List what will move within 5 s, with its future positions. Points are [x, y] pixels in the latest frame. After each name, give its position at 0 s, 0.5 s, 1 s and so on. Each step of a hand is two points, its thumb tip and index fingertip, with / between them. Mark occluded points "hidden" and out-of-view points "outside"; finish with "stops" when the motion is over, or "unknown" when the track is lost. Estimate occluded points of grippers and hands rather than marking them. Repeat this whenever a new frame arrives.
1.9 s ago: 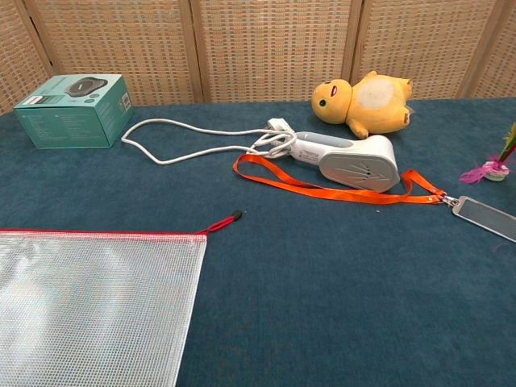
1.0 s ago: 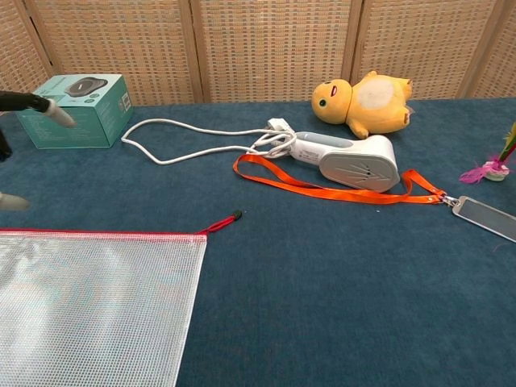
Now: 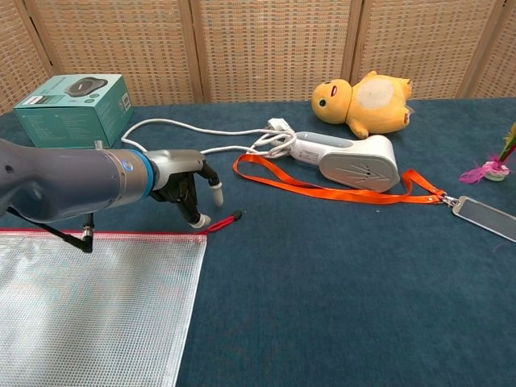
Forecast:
clear mesh pouch with red zipper: [64, 316] [64, 316] [64, 316] [64, 316] [64, 316] [70, 314] [109, 298] [161, 276] [187, 264] [197, 260] [202, 258]
left robot hand: [207, 220]/[219, 203] [222, 229]/[231, 213] [228, 237]/[238, 224] [225, 235]/[232, 225] [222, 232]/[227, 226] [222, 220]/[227, 215] [238, 178]/[242, 174] [276, 143]/[280, 138] [292, 124]/[297, 120] [301, 120]/[305, 115] [304, 118]/[308, 113]
right robot hand: outside outside outside outside outside outside outside [451, 209]/[409, 151] [338, 193]/[321, 161] [300, 182]/[299, 161] [286, 171]/[291, 162]

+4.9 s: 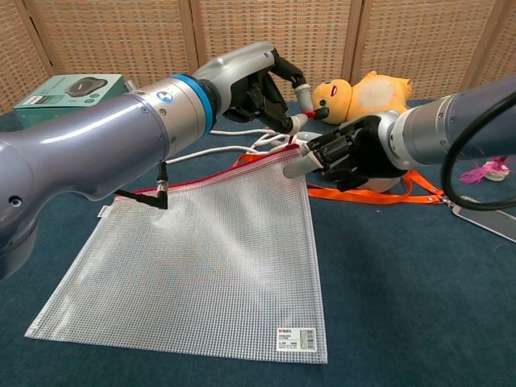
clear mesh pouch with red zipper: [201, 259] [208, 255] [215, 249] [240, 237] [261, 223] [276, 205] [269, 179] [277, 168] [285, 158] [288, 159] [270, 201]
left robot hand: [304, 118]/[308, 113] [305, 116]/[309, 111] [294, 118]/[298, 113] [265, 129]/[269, 123] [251, 129]/[256, 123] [228, 114]/[233, 110] [181, 108]/[186, 103] [143, 116]/[149, 111] [113, 114]/[119, 109] [110, 115]/[116, 111] [59, 117]/[74, 62]
right robot hand: [286, 172]/[291, 162] [285, 168]/[290, 162] [289, 160]/[293, 154] [294, 128]/[299, 125] [300, 107]/[306, 103] [310, 84]/[315, 80] [330, 65]/[335, 61] [351, 60]/[356, 56] [370, 63]/[377, 59] [377, 69]/[383, 65] [426, 84]/[424, 30]

